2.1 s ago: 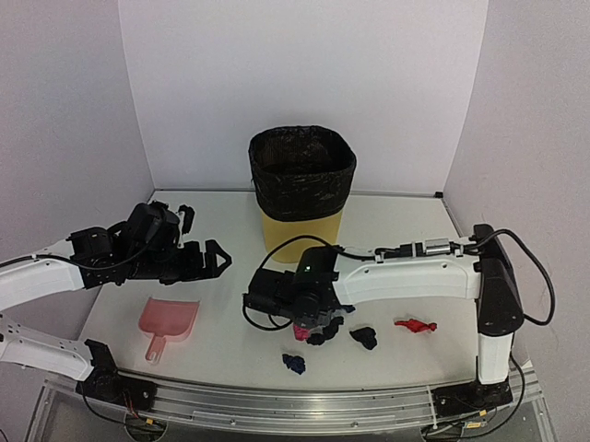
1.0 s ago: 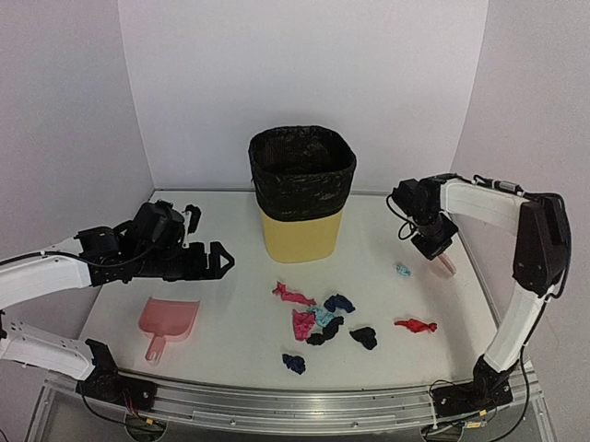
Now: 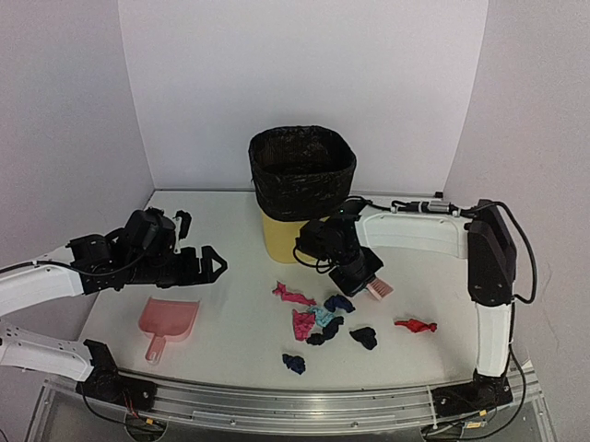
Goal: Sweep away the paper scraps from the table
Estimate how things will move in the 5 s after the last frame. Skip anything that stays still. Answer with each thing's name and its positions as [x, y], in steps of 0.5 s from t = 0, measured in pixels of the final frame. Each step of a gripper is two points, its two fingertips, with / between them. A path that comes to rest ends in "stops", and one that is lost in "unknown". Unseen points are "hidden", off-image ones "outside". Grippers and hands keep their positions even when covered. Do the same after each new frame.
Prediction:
pink hand brush: [372, 284] [328, 296] hidden [431, 279] [432, 289] [435, 313] [410, 308] [382, 298] [358, 291] [367, 310] [376, 328]
small light blue paper scrap: [365, 289] [313, 298] stops
large navy paper scrap: [339, 304] [326, 307] stops
crumpled black paper scrap: [364, 337] [364, 337] [364, 337] [364, 337] [364, 337] [364, 337] [360, 339] [353, 342] [346, 345] stops
red paper scrap: [416, 325] [416, 325] [416, 325] [416, 325] [417, 327] [420, 331] [402, 333] [378, 333] [357, 333] stops
robot's left gripper: [190, 271]/[225, 266] [191, 271]/[225, 266] [195, 269]/[228, 264] [201, 269]/[234, 266] [206, 274]/[238, 270] [204, 273]/[236, 269] [202, 268]/[233, 264] [195, 271]/[226, 267] [194, 268]/[224, 264] [203, 277]/[232, 275] [206, 274]/[236, 271]
robot's right gripper: [363, 284]/[364, 283] [325, 288]/[326, 287] [348, 244]/[349, 243] [417, 259]/[418, 259] [440, 284]/[441, 284] [434, 304]/[435, 304] [398, 303]/[399, 303] [353, 298]/[354, 298] [367, 274]/[368, 274] [413, 315]/[414, 315] [391, 328]/[392, 328]

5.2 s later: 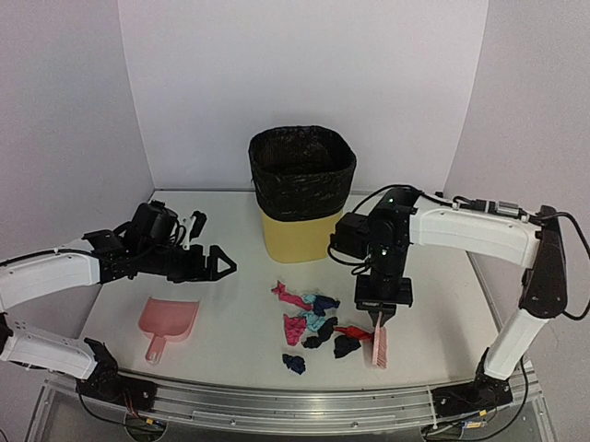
pink hand brush: [380, 337] [360, 325] [351, 306] [393, 268] [419, 260] [420, 258] [413, 254] [415, 251] [417, 249] [419, 250] [423, 247]
light blue paper scrap: [312, 320] [305, 317] [300, 315] stops
long black paper scrap: [321, 333] [314, 331] [309, 329] stops
crumpled black paper scrap: [346, 345] [332, 347] [322, 348] stops
red paper scrap: [356, 333] [338, 330] [327, 328] [335, 333] stops
robot's left gripper: [205, 270]/[234, 267] [197, 269]/[226, 264] [193, 273]/[223, 268] [193, 263]/[226, 256] [165, 302]/[205, 296] [133, 338]/[174, 332] [135, 343]/[173, 329] [142, 348]/[179, 333] [152, 348]/[186, 334] [158, 354]/[184, 344] [161, 355]/[181, 348]
robot's right gripper: [376, 325]/[377, 325] [349, 309]/[350, 309] [354, 298]/[356, 298] [396, 260]/[397, 260] [430, 250]/[432, 250] [421, 256]/[423, 256] [418, 255]/[419, 254] [420, 252]/[422, 252] [425, 248]/[426, 248] [426, 252]/[427, 252] [431, 250]/[432, 250]

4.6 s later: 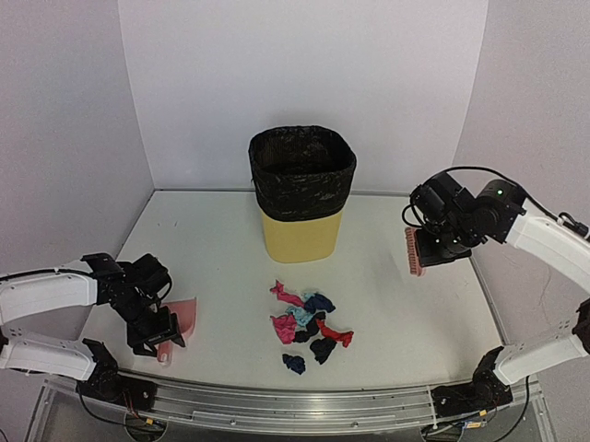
pink dustpan: [169, 323] [169, 323] [169, 323] [170, 320] [174, 259] [173, 184] [218, 212] [264, 243] [306, 264] [315, 295] [268, 307]
robot's left gripper: [158, 354]/[183, 344] [162, 355]/[181, 348] [165, 354]/[179, 350] [167, 351]/[176, 349] [178, 287]/[187, 284] [174, 229]/[183, 227] [216, 232]/[224, 234] [216, 286]/[222, 291] [268, 278]/[272, 286] [289, 292]/[286, 301] [227, 292]/[223, 299]

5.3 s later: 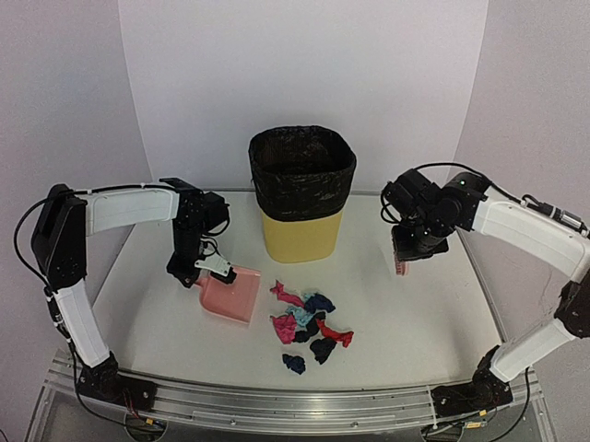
pink dustpan: [228, 292] [227, 295] [238, 312] [244, 317] [249, 319] [254, 321] [258, 323] [262, 323] [263, 322] [268, 316] [273, 313]
pink hand brush: [404, 251] [381, 268] [357, 299] [368, 308] [351, 318] [318, 311] [298, 312] [296, 312] [315, 317] [318, 313] [332, 310]
long pink paper scrap: [287, 295] [287, 295] [287, 295] [287, 295] [284, 293] [269, 285] stops
crumpled pink paper scrap: [284, 328] [284, 328] [284, 328] [284, 328] [280, 328] [260, 327] [258, 328] [257, 330] [257, 329] [261, 324] [265, 320]
light blue paper scrap: [301, 315] [301, 315] [301, 315] [301, 315] [296, 314] [274, 312] [268, 311] [265, 312] [269, 312] [273, 307] [276, 303]
small light blue paper scrap: [310, 296] [310, 296] [310, 296] [310, 296] [309, 294] [304, 284] [302, 283] hidden [304, 283] stops
large navy paper scrap: [319, 303] [319, 303] [319, 303] [319, 303] [316, 301] [299, 292] stops
long black paper scrap: [310, 329] [310, 329] [310, 329] [310, 329] [305, 327] [283, 320] [273, 322] [271, 323] [275, 322] [281, 317] [284, 311]
crumpled black paper scrap: [323, 349] [323, 349] [323, 349] [323, 349] [320, 350] [308, 353] [294, 356] [293, 356] [305, 363] stops
small navy paper scrap: [294, 364] [294, 364] [294, 364] [294, 364] [294, 364] [292, 365] [289, 373] stops
red paper scrap: [335, 333] [335, 333] [335, 333] [335, 333] [327, 331] [298, 319] [280, 315] [276, 317] [291, 318] [297, 312] [305, 315]
robot's left gripper: [191, 279]/[188, 286] [191, 276]/[188, 283] [204, 289]/[199, 295] [211, 294]/[206, 300] [215, 295]/[211, 301] [220, 298]/[215, 305] [223, 302]/[218, 308] [227, 304]/[222, 310] [228, 304]/[224, 310] [234, 299]/[229, 306] [237, 298]/[232, 305]
robot's right gripper: [408, 251]/[409, 251] [390, 258]/[391, 259] [365, 283]/[366, 283] [377, 292]/[378, 292] [356, 298]/[357, 298] [326, 293]/[327, 293] [308, 293]/[309, 293] [306, 292]/[307, 292] [322, 301]/[323, 301] [328, 293]/[329, 293] [346, 293]/[347, 294]

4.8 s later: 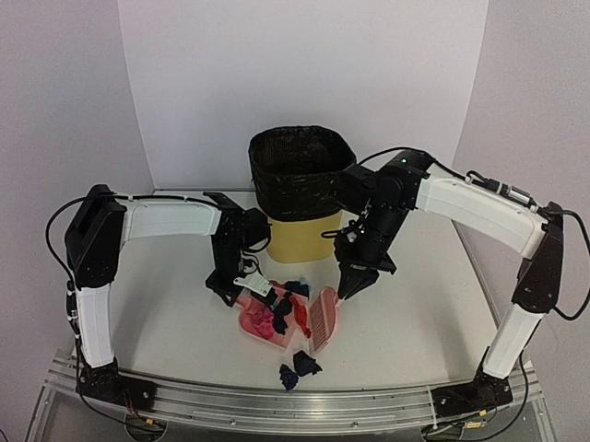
pink dustpan: [270, 315] [278, 309] [297, 280] [329, 246] [348, 187] [327, 151] [297, 124] [280, 104] [293, 106] [297, 94] [249, 125]
pink hand brush: [326, 316] [342, 298] [374, 282] [406, 280] [428, 285] [429, 288] [426, 291] [424, 294] [423, 296] [420, 296] [365, 289]
crumpled pink paper scrap: [263, 322] [270, 315] [287, 290] [320, 260] [349, 201] [331, 166] [302, 140] [284, 122] hidden hidden hidden
light blue paper scrap: [274, 305] [280, 299] [290, 273] [314, 243] [331, 194] hidden hidden hidden hidden hidden hidden
long black paper scrap: [282, 314] [289, 305] [304, 275] [332, 241] [349, 179] [329, 145] [302, 121] [287, 106] hidden hidden hidden
red paper scrap: [301, 315] [315, 316] stops
robot's left gripper: [235, 298]/[231, 305] [242, 294]/[238, 301] [259, 270]/[257, 278] [285, 268]/[283, 277] [308, 219]/[312, 227] [292, 180]/[301, 185] [239, 145]/[249, 148] [240, 132]/[247, 138] [254, 125]/[258, 133] [254, 116]/[259, 124] [226, 143]/[236, 146]
robot's right gripper: [341, 296]/[342, 296] [355, 284]/[357, 284] [388, 270]/[389, 270] [408, 273]/[409, 273] [436, 281]/[437, 281] [437, 286]/[438, 286] [432, 290]/[433, 290] [431, 292]/[432, 291] [430, 293]/[431, 293] [428, 294]/[429, 293] [391, 291]/[392, 291]

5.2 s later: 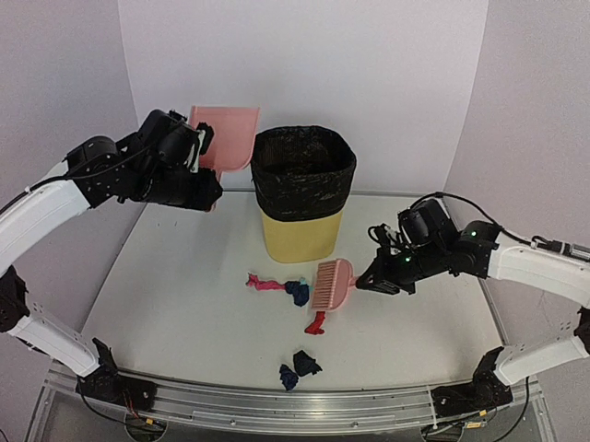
pink dustpan: [222, 145] [195, 242] [194, 263] [202, 263] [207, 261] [207, 265] [214, 272] [220, 272] [226, 273] [234, 292] [242, 307]
pink hand brush: [336, 285] [278, 279] [286, 286] [308, 299] [305, 314] [307, 368] [309, 333] [301, 304] [297, 294] [305, 297] [313, 292]
long pink paper scrap: [265, 284] [264, 284] [268, 285] [288, 303] [290, 307] [290, 307] [290, 307] [290, 307] [292, 307] [301, 307] [309, 307]
small light blue paper scrap: [304, 283] hidden hidden hidden hidden [315, 290] [316, 290] [315, 290] [314, 291] hidden hidden
large navy paper scrap: [298, 292] [298, 292] [298, 292] hidden [323, 300] [322, 298] [321, 298] [321, 298] [323, 298] [329, 298] [334, 298]
crumpled black paper scrap: [306, 364] [306, 364] [306, 364] [306, 364] [306, 364] hidden [321, 338] stops
small navy paper scrap: [289, 377] [289, 377] [289, 377] [289, 377] [289, 377] hidden hidden hidden [300, 323] [303, 326] [307, 329]
red paper scrap: [317, 317] [317, 317] [319, 318] [324, 320] [326, 321] [324, 321] [329, 316] [331, 313] [332, 313] [337, 313] [345, 312]
robot's left gripper: [209, 192]/[220, 193] [183, 278]/[193, 278] [176, 301]/[186, 301] [190, 303]/[199, 304] [192, 297]/[201, 298] [190, 300]/[199, 302] [197, 306]/[206, 307] [197, 311]/[206, 313] [207, 300]/[216, 302] [204, 319]/[213, 322] [215, 340]/[222, 345]
robot's right gripper: [358, 284]/[359, 284] [301, 280]/[301, 281] [303, 293]/[304, 293] [330, 304]/[330, 304] [332, 307]/[333, 307] [333, 355]/[334, 355] [341, 311]/[341, 311] [324, 284]/[325, 284] [310, 287]/[310, 287] [332, 297]/[333, 298] [343, 274]/[344, 275]

